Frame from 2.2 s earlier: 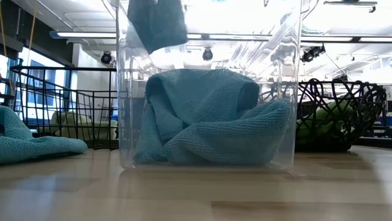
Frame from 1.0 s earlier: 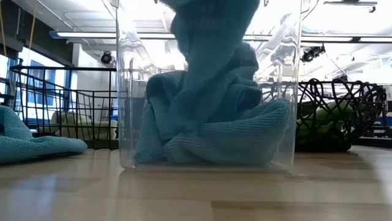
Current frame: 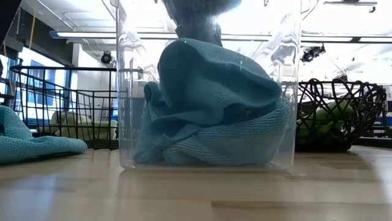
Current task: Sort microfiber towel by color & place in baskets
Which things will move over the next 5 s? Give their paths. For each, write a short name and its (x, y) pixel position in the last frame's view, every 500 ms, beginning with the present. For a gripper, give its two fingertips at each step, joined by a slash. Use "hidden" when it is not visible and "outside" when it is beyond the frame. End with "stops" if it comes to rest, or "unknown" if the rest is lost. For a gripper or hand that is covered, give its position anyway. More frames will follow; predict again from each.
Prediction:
fluffy teal towel: (28, 141) (28, 141) (28, 141) (28, 141) (28, 141) (28, 141) (28, 141) (28, 141) (23, 135) (23, 89) (23, 43)
robot's left gripper: (223, 67)/(223, 67) (217, 67)/(216, 62) (199, 30)/(196, 7) outside outside outside outside outside outside outside outside

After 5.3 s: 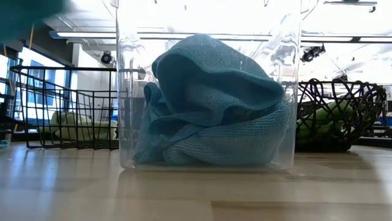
light blue microfiber towel: (213, 85) (213, 85) (213, 85) (213, 86) (212, 91) (211, 102) (210, 108) (210, 110) (209, 115) (209, 118) (208, 119)
fluffy teal towel: (23, 15) (92, 17) (122, 13) (169, 16) (211, 25) (222, 39) (218, 45) (220, 52) (218, 59) (217, 63) (217, 65)
robot's left gripper: outside outside outside outside outside outside (194, 6)/(194, 6) (212, 40)/(212, 40) (203, 61)/(203, 61) (196, 99)/(196, 99) (198, 121)/(198, 121)

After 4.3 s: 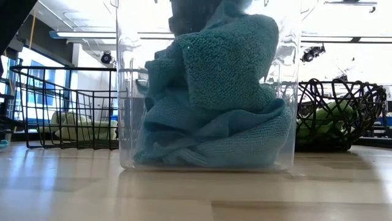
robot's left gripper: (198, 81)/(198, 81) (195, 122)/(195, 122) (198, 120)/(199, 118) (195, 79)/(197, 67) (186, 38)/(188, 20) outside outside outside outside stops

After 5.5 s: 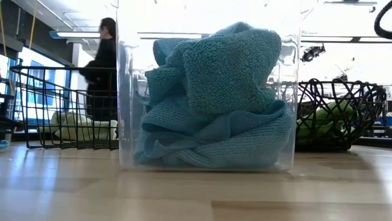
green microfiber towel: hidden hidden hidden (293, 15) hidden hidden hidden (292, 36) (310, 88) (313, 110) (315, 114)
robot's right gripper: outside outside outside outside outside outside outside outside (300, 61)/(300, 61) (311, 117)/(311, 117) (316, 135)/(316, 135)

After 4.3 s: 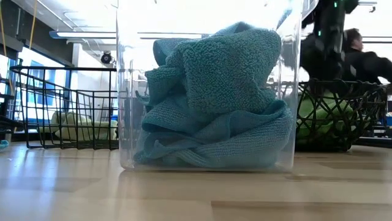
green microfiber towel: (312, 109) (314, 112) (316, 116) (317, 116) (316, 113) stops
robot's right gripper: (316, 102)/(316, 102) (313, 129)/(313, 129) (312, 135)/(323, 137) (303, 121)/(322, 126) (287, 66)/(300, 74) (294, 34)/(307, 46) (261, 1)/(270, 16) (263, 34)/(278, 39) (293, 88)/(310, 89) (314, 121)/(335, 121) (318, 133)/(338, 136)

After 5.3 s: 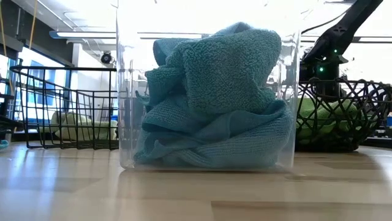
green microfiber towel: hidden hidden hidden (300, 106) (297, 50) (288, 39) (291, 20) (318, 37) (322, 63) (318, 85) (318, 93)
robot's right gripper: (323, 134)/(340, 137) (331, 135)/(332, 135) (322, 117)/(322, 117) (299, 77)/(299, 77) (295, 24)/(295, 24) (276, 15)/(276, 15) outside outside (298, 17)/(298, 17) (300, 58)/(300, 58) (293, 83)/(293, 83)

